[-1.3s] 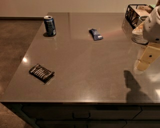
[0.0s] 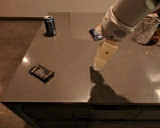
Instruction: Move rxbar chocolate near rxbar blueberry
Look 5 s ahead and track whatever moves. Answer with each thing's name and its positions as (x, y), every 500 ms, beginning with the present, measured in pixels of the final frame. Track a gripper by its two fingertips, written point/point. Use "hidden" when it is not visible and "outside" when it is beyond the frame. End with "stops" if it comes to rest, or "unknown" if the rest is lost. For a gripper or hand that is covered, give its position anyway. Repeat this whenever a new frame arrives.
black chocolate rxbar: (42, 73) (42, 73) (42, 73) (42, 73) (42, 73) (42, 73) (41, 75) (41, 76) (41, 75) (59, 60) (74, 52)
robot gripper: (96, 69)/(96, 31) (74, 75)/(77, 38) (52, 81)/(58, 46) (39, 87)/(47, 54) (33, 89)/(42, 59) (32, 89)/(41, 63) (35, 86)/(40, 68) (36, 82)/(39, 72) (37, 80)/(40, 73) (54, 64)/(57, 57) (71, 49)/(72, 46)

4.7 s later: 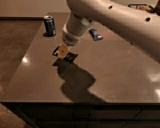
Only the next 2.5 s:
black chocolate rxbar: (65, 55) (77, 50) (85, 45) (91, 40) (95, 38) (97, 37)
robot gripper: (60, 58)/(62, 51) (75, 47)/(76, 44) (84, 41)/(84, 39) (90, 37)/(90, 35) (94, 35)/(94, 32) (96, 34)/(96, 31)

